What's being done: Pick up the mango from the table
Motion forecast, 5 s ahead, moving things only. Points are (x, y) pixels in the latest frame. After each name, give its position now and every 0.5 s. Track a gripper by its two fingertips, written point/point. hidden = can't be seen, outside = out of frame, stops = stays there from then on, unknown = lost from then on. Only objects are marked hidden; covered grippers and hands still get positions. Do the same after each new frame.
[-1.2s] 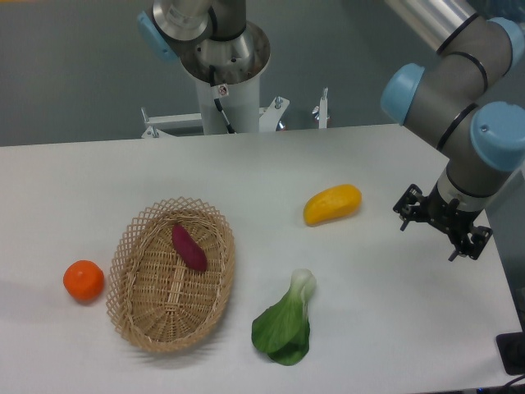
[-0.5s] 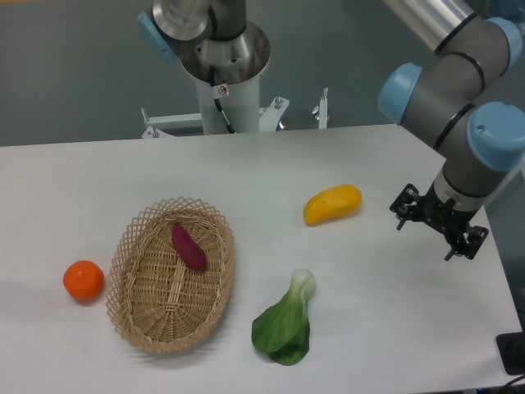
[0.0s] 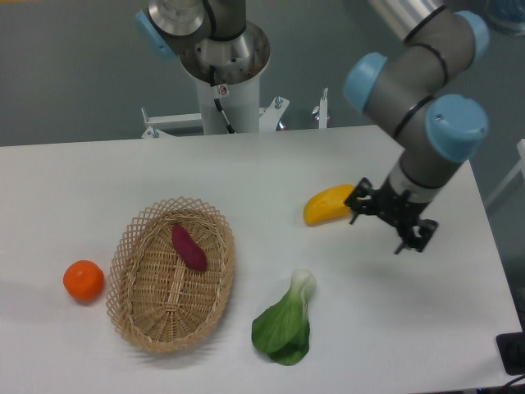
yellow mango: (332, 204) (332, 204) (332, 204) (332, 204) (332, 204) (332, 204) (332, 204) (336, 204) (353, 203) (369, 212) (390, 230)
gripper: (398, 248)/(356, 222) (345, 228)/(312, 198) (345, 214)/(320, 182) (339, 214)/(314, 183) (339, 216)/(313, 186) (337, 217)/(312, 187) (337, 217)/(311, 189) (337, 213)/(321, 195) (353, 210)/(336, 194) (375, 220)/(356, 203) (407, 239)/(384, 223)

